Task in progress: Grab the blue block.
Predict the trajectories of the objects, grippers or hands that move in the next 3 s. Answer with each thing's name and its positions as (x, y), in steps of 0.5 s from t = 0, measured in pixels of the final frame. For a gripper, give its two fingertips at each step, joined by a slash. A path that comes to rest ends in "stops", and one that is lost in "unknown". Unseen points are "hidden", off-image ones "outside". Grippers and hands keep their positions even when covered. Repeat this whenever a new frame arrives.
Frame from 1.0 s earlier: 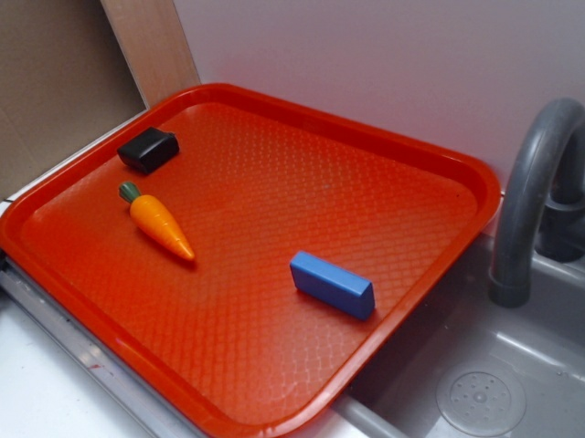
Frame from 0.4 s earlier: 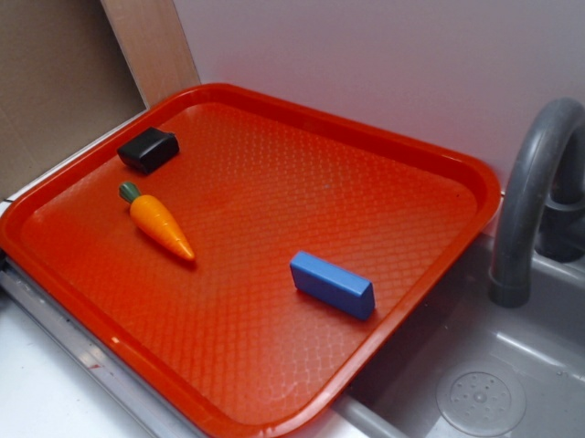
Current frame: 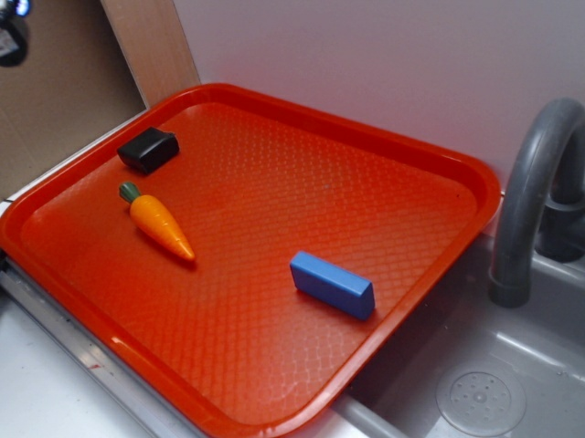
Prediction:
blue block: (333, 286) (333, 286) (333, 286) (333, 286) (330, 290) (327, 297) (325, 300)
robot's right gripper: (21, 15)/(23, 50) (193, 79)/(162, 131) (294, 177)/(259, 241) (343, 223)/(319, 296) (344, 260)/(317, 330) (350, 292)/(332, 346) (313, 271)/(307, 305)

